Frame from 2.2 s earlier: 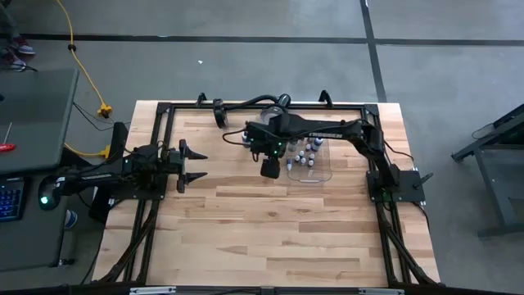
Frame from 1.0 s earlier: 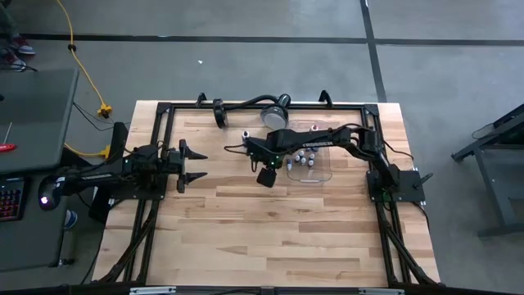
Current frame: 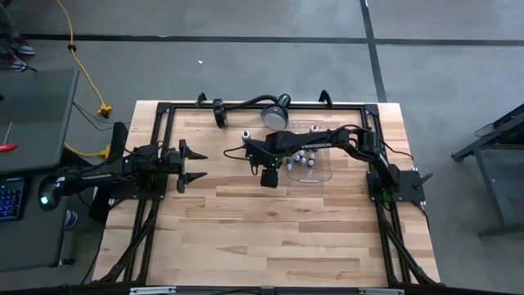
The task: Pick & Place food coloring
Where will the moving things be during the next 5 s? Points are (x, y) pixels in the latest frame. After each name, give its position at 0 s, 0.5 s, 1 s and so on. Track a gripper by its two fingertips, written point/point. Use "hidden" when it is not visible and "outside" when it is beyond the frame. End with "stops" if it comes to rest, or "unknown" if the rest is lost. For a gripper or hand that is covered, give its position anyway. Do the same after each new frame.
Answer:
robot's right gripper: (268, 174)/(270, 164) (268, 174)/(269, 164) (268, 176)/(269, 167) (268, 174)/(269, 167) (268, 173)/(269, 170) (262, 175)/(263, 173) (260, 152)/(261, 149) (297, 145)/(298, 143) (313, 163)/(315, 161) stops

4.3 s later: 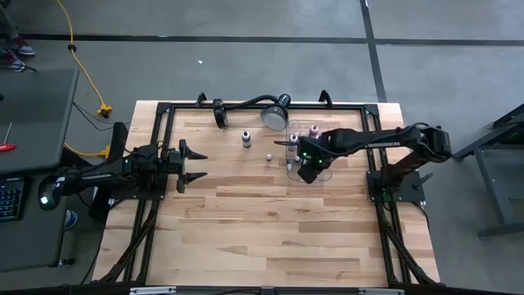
robot's right gripper: (313, 167)/(315, 166) (317, 164)/(320, 162) (315, 163)/(317, 162) (315, 162)/(318, 160) (315, 162)/(318, 159) (314, 162)/(320, 157) (309, 154)/(315, 147) (293, 142)/(298, 133) (276, 143)/(278, 133) (268, 153)/(269, 143) (267, 158)/(269, 149)

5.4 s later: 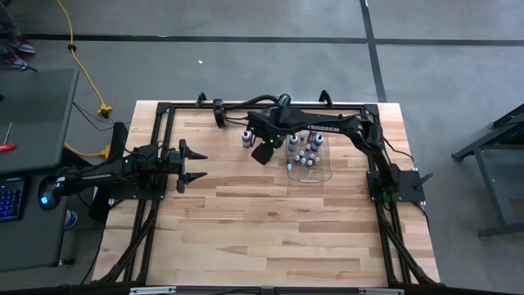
robot's right gripper: (266, 152)/(272, 145) (266, 157)/(272, 150) (268, 159)/(274, 152) (267, 158)/(273, 152) (265, 161)/(272, 155) (266, 159)/(272, 154) (268, 158)/(270, 155) (269, 157)/(270, 156) (267, 146)/(268, 144) (295, 142)/(296, 140) (311, 159)/(313, 158)

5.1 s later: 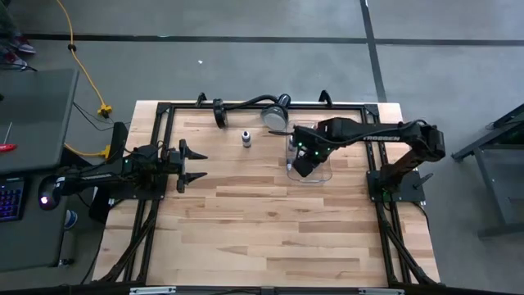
robot's right gripper: (310, 162)/(311, 161) (306, 165)/(308, 164) (299, 169)/(301, 168) (298, 168)/(301, 167) (297, 169)/(302, 167) (293, 166)/(300, 162) (282, 150)/(287, 145) (269, 142)/(274, 135) (254, 136)/(258, 128) (248, 138)/(251, 129) (240, 141)/(244, 130)

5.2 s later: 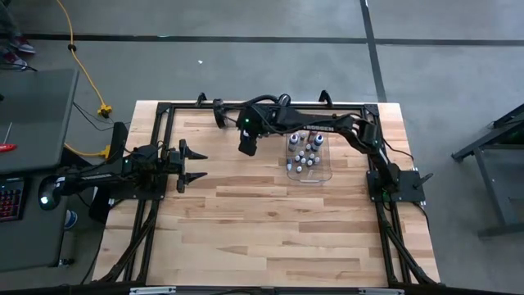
robot's right gripper: (242, 139)/(247, 128) (244, 138)/(248, 128) (243, 140)/(247, 130) (242, 140)/(246, 130) (243, 139)/(246, 134) (244, 138)/(246, 134) (241, 133)/(244, 128) (240, 119)/(243, 114) (274, 116)/(278, 111) (313, 136)/(318, 133) (318, 152)/(322, 149)

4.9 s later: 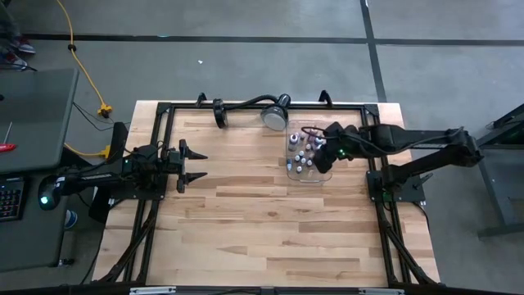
robot's right gripper: (317, 150)/(322, 147) (320, 160)/(324, 157) (315, 162)/(319, 159) (305, 162)/(310, 159) (304, 165)/(311, 160) (308, 163)/(316, 156) (314, 159)/(322, 151) (325, 156)/(331, 149) (323, 166)/(323, 165) (325, 170)/(325, 170) (330, 168)/(330, 168)

